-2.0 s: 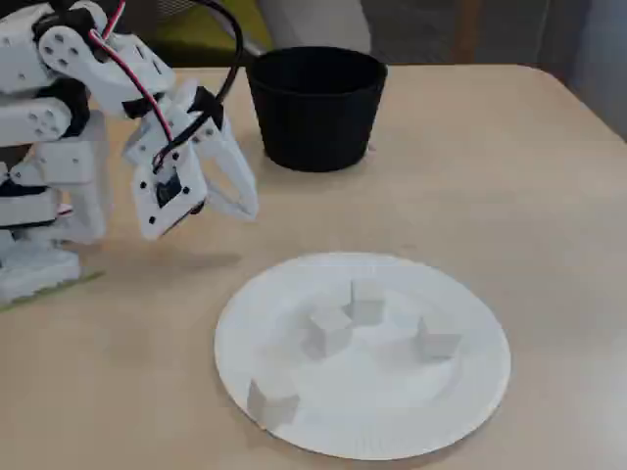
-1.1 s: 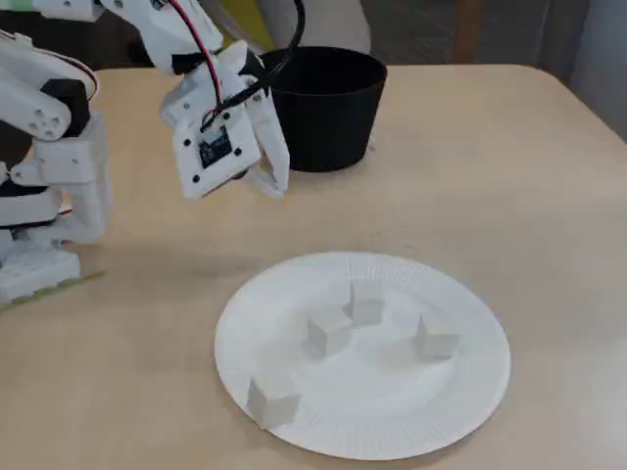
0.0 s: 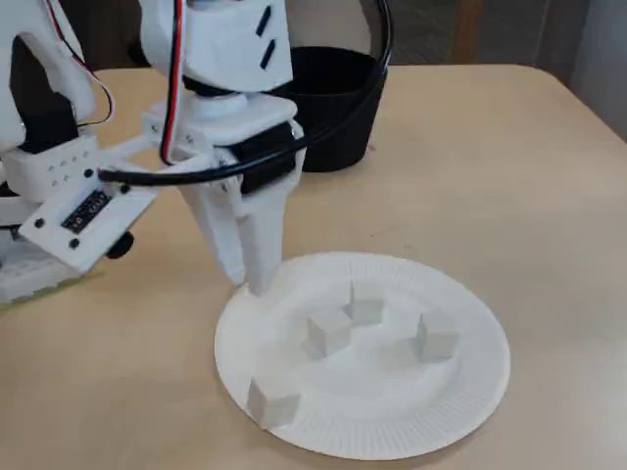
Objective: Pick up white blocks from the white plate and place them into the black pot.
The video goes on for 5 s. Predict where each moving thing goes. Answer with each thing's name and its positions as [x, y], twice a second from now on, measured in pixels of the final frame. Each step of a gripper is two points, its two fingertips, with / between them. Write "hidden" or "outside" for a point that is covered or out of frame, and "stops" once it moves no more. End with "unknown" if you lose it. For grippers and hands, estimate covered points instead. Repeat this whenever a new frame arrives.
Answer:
white block: [273, 400] [273, 400] [273, 400] [273, 400] [286, 397] [393, 193] [355, 72] hidden hidden hidden hidden
gripper: [243, 281]/[252, 286] [241, 314]/[301, 360] [236, 350]/[291, 405] [243, 378]/[285, 423] [267, 404]/[284, 422] [382, 242]/[405, 247] [355, 9]/outside [317, 87]/[330, 79] [328, 80]/[338, 75] [310, 140]/[310, 140] [299, 265]/[300, 265]

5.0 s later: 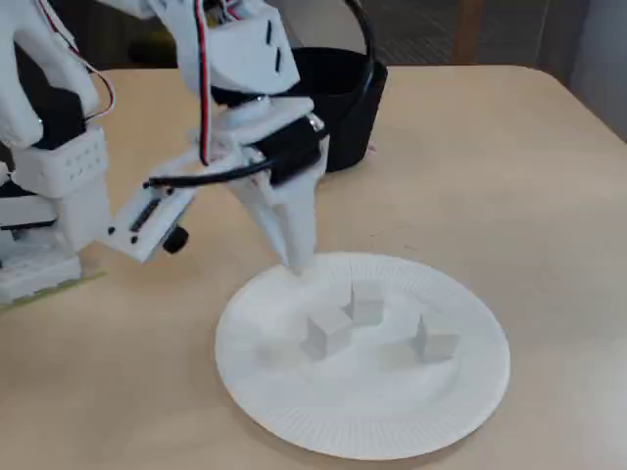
white block: [330, 331] [330, 331] [328, 329] [337, 215] [350, 73] [330, 71] hidden hidden hidden hidden hidden
gripper: [299, 265]/[300, 265] [294, 301]/[339, 325] [308, 323]/[342, 346] [346, 335]/[363, 343] [418, 61]/[437, 47] [326, 83]/[337, 70] [319, 101]/[347, 68] [357, 124]/[357, 124] [351, 236]/[351, 236] [386, 296]/[448, 282] [402, 324]/[464, 316]

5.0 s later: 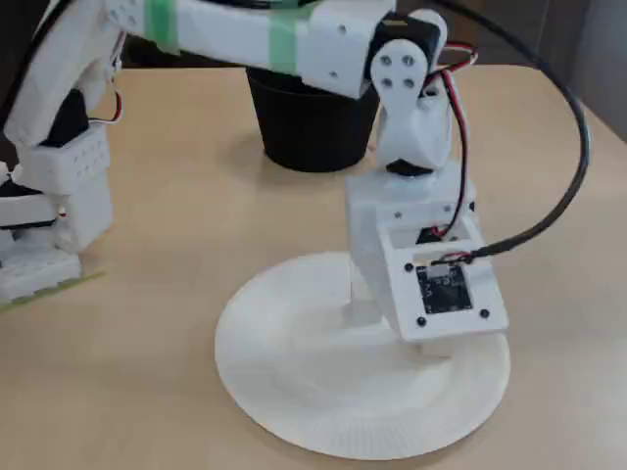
white block: [439, 337] hidden hidden [460, 111] [379, 89] [331, 76] hidden hidden hidden hidden hidden
white block: [367, 302] [367, 302] [367, 302] [367, 302] [367, 302] [367, 302] [367, 302] [367, 302] [367, 302] [369, 260] [374, 155]
gripper: [402, 324]/[464, 316] [417, 346]/[456, 341] [449, 323]/[475, 320] [422, 66]/[441, 55] [323, 82]/[337, 75] [318, 86]/[357, 64] [395, 86]/[395, 86] [360, 228]/[360, 228] [335, 272]/[392, 265] [325, 299]/[387, 297] [347, 313]/[371, 313]

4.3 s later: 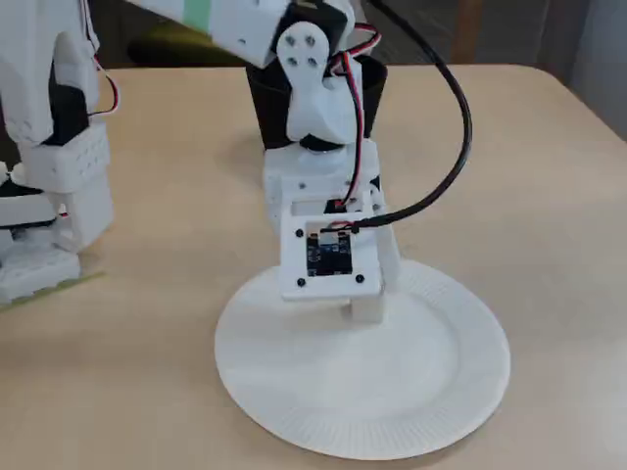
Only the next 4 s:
white block: [367, 302] [372, 197] [377, 92] [381, 9] hidden hidden hidden hidden hidden
gripper: [321, 294]/[384, 291] [340, 315]/[363, 315] [461, 169]/[482, 153] [353, 41]/[364, 25] [314, 80]/[324, 65] [310, 72]/[339, 28] [332, 87]/[332, 87] [282, 200]/[282, 200] [272, 213]/[272, 213]

